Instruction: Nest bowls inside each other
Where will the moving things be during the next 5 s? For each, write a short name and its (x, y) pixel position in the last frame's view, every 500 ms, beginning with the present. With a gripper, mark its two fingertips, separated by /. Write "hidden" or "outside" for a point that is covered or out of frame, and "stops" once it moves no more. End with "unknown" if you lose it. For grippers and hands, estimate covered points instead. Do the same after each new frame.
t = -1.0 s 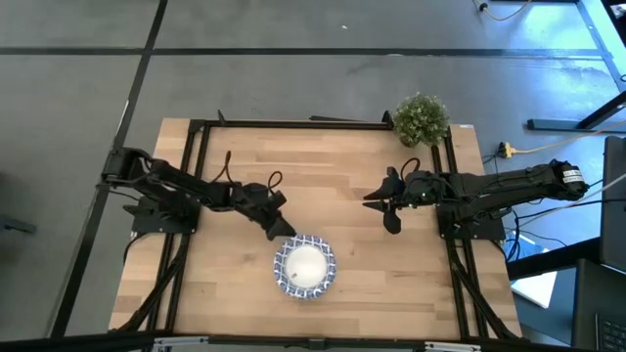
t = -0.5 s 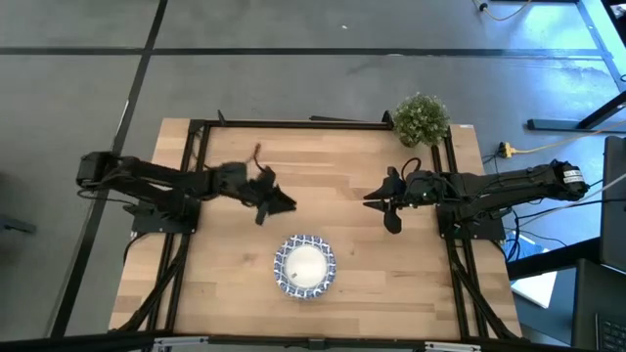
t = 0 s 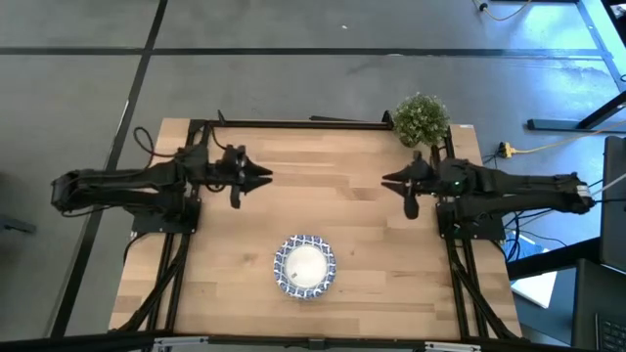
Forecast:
robot's left gripper: (273, 174)/(273, 180) (260, 151)/(263, 157) (245, 145)/(249, 150) (236, 147)/(240, 152) (239, 151)/(243, 156) (240, 155)/(244, 159) (238, 153)/(242, 157) (231, 148)/(236, 151) stops
robot's right gripper: (380, 185)/(381, 179) (393, 173)/(394, 167) (406, 165)/(408, 161) (400, 167)/(402, 163) (397, 168)/(400, 164) stops

